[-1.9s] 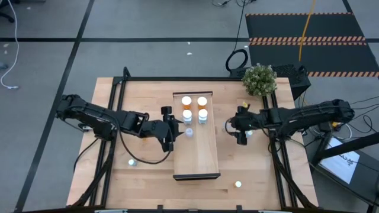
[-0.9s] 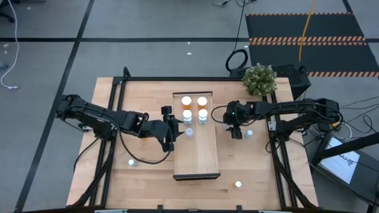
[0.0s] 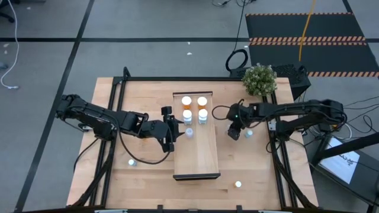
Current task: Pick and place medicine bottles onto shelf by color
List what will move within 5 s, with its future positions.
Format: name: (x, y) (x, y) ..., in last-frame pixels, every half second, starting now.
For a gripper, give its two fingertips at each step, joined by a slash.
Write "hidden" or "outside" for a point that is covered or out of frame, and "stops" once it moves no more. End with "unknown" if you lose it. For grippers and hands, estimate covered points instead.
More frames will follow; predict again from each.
lavender medicine bottle: (228, 127) hidden hidden hidden (237, 130) hidden hidden hidden hidden (235, 129) (228, 126)
robot's right gripper: (228, 130)/(230, 126) (232, 127)/(236, 123) (231, 130)/(236, 125) (235, 135)/(239, 129) (234, 131)/(233, 122) (232, 133)/(229, 125) (232, 132)/(228, 125) (232, 132)/(230, 127) (232, 134)/(231, 129) (233, 131)/(235, 126) (226, 126)/(228, 121)

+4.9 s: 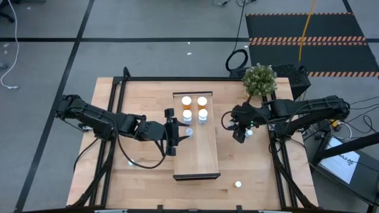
lavender medicine bottle: (231, 125) (217, 126) (207, 131) (206, 131) (206, 132) (205, 133) (205, 133) (205, 134) (205, 135) (205, 134) (205, 132)
robot's left gripper: (189, 126)/(190, 135) (190, 126)/(190, 136) (197, 136)/(196, 146) (201, 134)/(201, 140) (201, 133)/(201, 143) (202, 133)/(201, 146) (202, 132)/(201, 145) (198, 131)/(197, 145) (192, 128)/(192, 142) (190, 125)/(191, 138) (189, 122)/(190, 135)
robot's right gripper: (228, 127)/(230, 122) (214, 129)/(216, 123) (205, 133)/(207, 127) (204, 133)/(206, 126) (205, 135)/(206, 128) (204, 135)/(206, 128) (204, 135)/(205, 128) (205, 135)/(205, 129) (205, 139)/(204, 131) (203, 134)/(202, 127) (205, 133)/(204, 126)

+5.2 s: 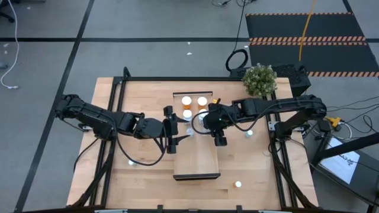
robot's left gripper: (189, 122)/(190, 135) (189, 122)/(190, 135) (189, 122)/(190, 135) (189, 122)/(190, 135) (189, 124)/(189, 137) (189, 124)/(190, 137) (188, 124)/(189, 137) (185, 129)/(185, 142) (167, 145)/(169, 158) (152, 159)/(155, 171) (137, 160)/(141, 171)
robot's right gripper: (205, 133)/(204, 127) (205, 133)/(204, 127) (205, 134)/(204, 126) (204, 135)/(203, 127) (212, 135)/(213, 127) (208, 136)/(208, 131) (208, 137)/(208, 132) (215, 142)/(216, 138) (225, 153)/(224, 148) (227, 151)/(226, 146) (226, 151)/(226, 146)

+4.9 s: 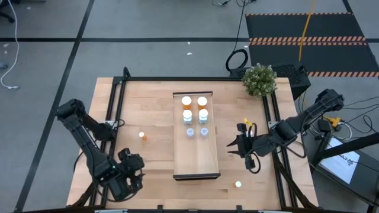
robot's left gripper: (141, 163)/(145, 174) (132, 158)/(137, 168) (125, 161)/(134, 166) (126, 157)/(135, 162) (127, 158)/(137, 162) (128, 160)/(137, 164) (127, 161)/(136, 165) (130, 163)/(135, 166) stops

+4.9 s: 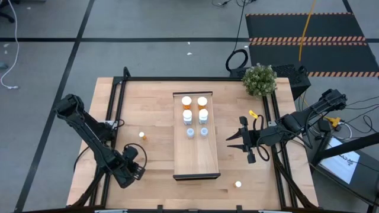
light blue white-capped bottle: hidden hidden hidden hidden hidden hidden (165, 146) (175, 139) (184, 141) (190, 144) hidden
robot's left gripper: (132, 166)/(136, 168) (130, 162)/(138, 167) (132, 163)/(137, 166) (133, 164)/(136, 167) (137, 167)/(141, 170) (149, 157)/(152, 161) (162, 141)/(164, 145) (172, 135)/(173, 140) (181, 134)/(182, 140) (189, 141)/(190, 147) (189, 142)/(189, 148)

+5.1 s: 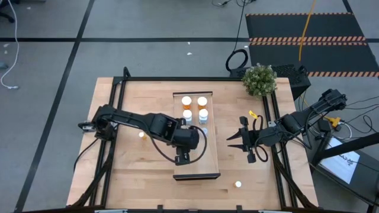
robot's left gripper: (189, 142)/(189, 148) (188, 141)/(188, 147) (188, 139)/(189, 148) (189, 140)/(189, 147) (190, 142)/(190, 149) (190, 134)/(191, 142) (187, 132)/(188, 139) (172, 129)/(174, 136) (172, 130)/(174, 137) stops
robot's right gripper: (227, 145)/(227, 140) (227, 145)/(227, 140) (228, 145)/(227, 140) (228, 145)/(227, 140) (227, 145)/(227, 140) (228, 145)/(228, 140) (236, 148)/(237, 144) (248, 141)/(250, 137) (249, 135)/(254, 128) stops

